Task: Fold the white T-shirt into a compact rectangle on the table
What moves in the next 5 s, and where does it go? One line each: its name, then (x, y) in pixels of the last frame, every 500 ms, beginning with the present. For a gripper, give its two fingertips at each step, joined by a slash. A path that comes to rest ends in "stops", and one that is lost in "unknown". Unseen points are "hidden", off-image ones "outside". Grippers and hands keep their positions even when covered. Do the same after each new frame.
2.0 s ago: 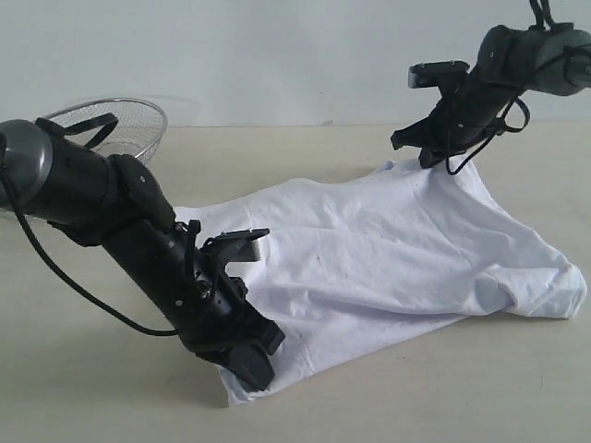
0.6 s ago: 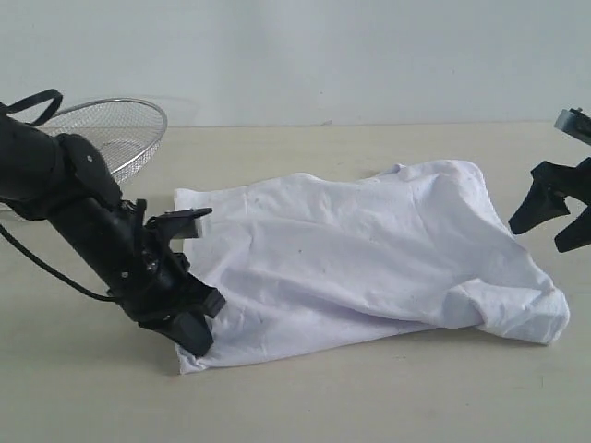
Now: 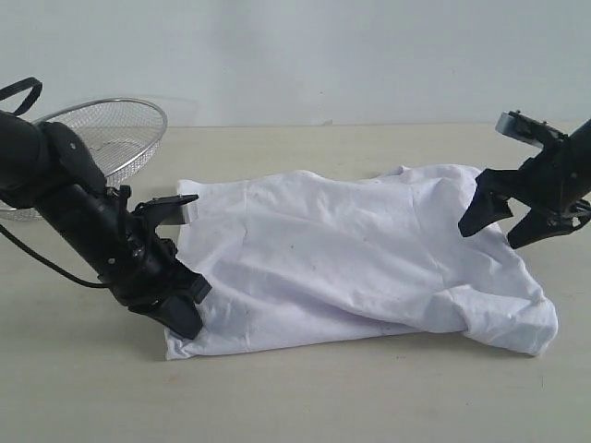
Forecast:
white T-shirt: (351, 261) (349, 262) (363, 257) (388, 248) (356, 249) (306, 258) (305, 257) (286, 256) (282, 256) (277, 258) (268, 262)
robot's left gripper: (195, 334)/(198, 334) (195, 334)/(198, 334) (195, 334)/(198, 334) (240, 313)/(243, 313) (249, 318)/(251, 319) (226, 298)/(228, 299) (202, 279)/(204, 280) (197, 258)/(200, 259) (260, 241)/(262, 241) (221, 259)/(223, 260) (239, 236)/(241, 236)
robot's right gripper: (458, 231)/(501, 242) (448, 238)/(490, 253) (406, 253)/(409, 255) (476, 238)/(479, 240) (366, 182)/(369, 182) (265, 235)/(269, 234) (220, 230)/(273, 215) (309, 162)/(357, 128) (331, 168)/(332, 167) (322, 192)/(323, 191) (323, 180)/(323, 180)

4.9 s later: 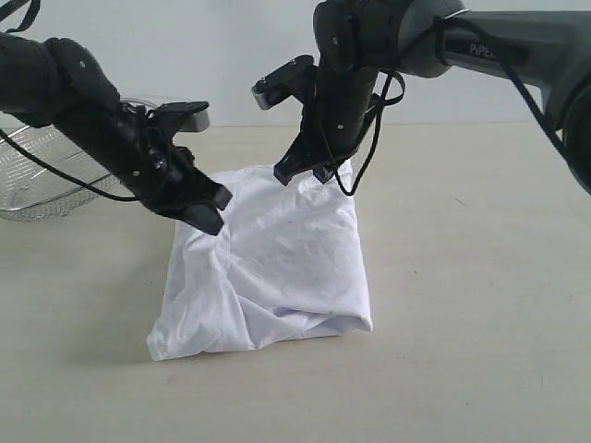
white T-shirt: (268, 262) (268, 262) (267, 263) (267, 262) (301, 245) (359, 224) (392, 211) (389, 209) (389, 209) (392, 208) (404, 209)
robot's left gripper: (217, 231)/(219, 231) (227, 272)/(229, 273) (222, 254)/(225, 255) (233, 266)/(235, 267) (271, 252)/(273, 253) (327, 233)/(329, 234) (356, 206)/(358, 207) (349, 154)/(352, 155) (328, 186)/(330, 187) (335, 205)/(338, 206) (349, 204)/(351, 205)
robot's right gripper: (319, 177)/(320, 177) (330, 211)/(330, 210) (292, 221)/(292, 220) (305, 252)/(305, 252) (353, 233)/(353, 233) (408, 213)/(408, 213) (428, 194)/(429, 194) (446, 140)/(446, 139) (443, 214)/(443, 214) (442, 234)/(442, 234) (462, 254)/(463, 254)

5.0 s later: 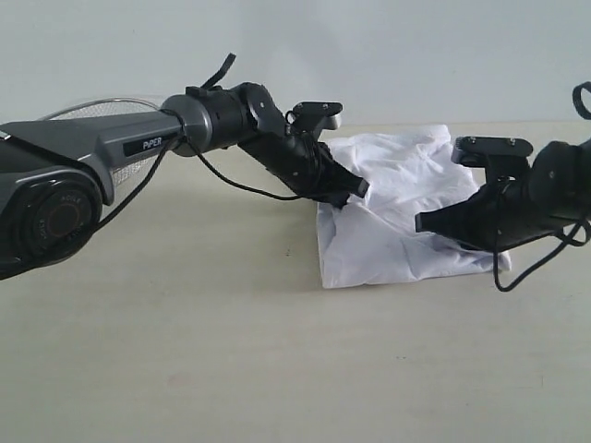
white T-shirt: (404, 209) (409, 209) (404, 198) (399, 201) (405, 198) (417, 191) (429, 185) (428, 185) (442, 181) (447, 178) (447, 178)
robot's left gripper: (349, 204)/(351, 205) (353, 204)/(355, 204) (349, 196)/(352, 196) (324, 176)/(326, 177) (177, 222)/(180, 223) (149, 200)/(151, 201) (151, 185)/(154, 186) (152, 183)/(155, 184) (156, 181)/(158, 182) (158, 180)/(161, 180) (127, 98)/(130, 99)
robot's right gripper: (462, 254)/(463, 254) (467, 254)/(467, 254) (444, 225)/(445, 225) (401, 187)/(401, 186) (351, 190)/(351, 190) (397, 172)/(398, 172) (387, 147)/(388, 147) (425, 211)/(425, 211) (474, 217)/(474, 217) (473, 194)/(473, 194) (487, 74)/(487, 74)

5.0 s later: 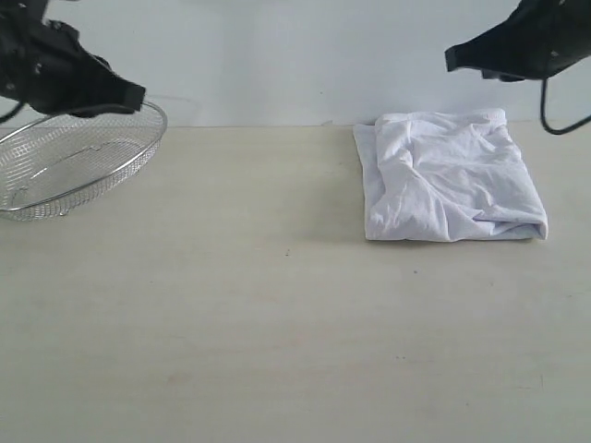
robot's left gripper: (127, 98)/(130, 99) outside outside outside outside outside outside outside outside outside outside
robot's right gripper: (487, 74)/(487, 74) (589, 110)/(589, 110) outside outside outside outside outside outside stops

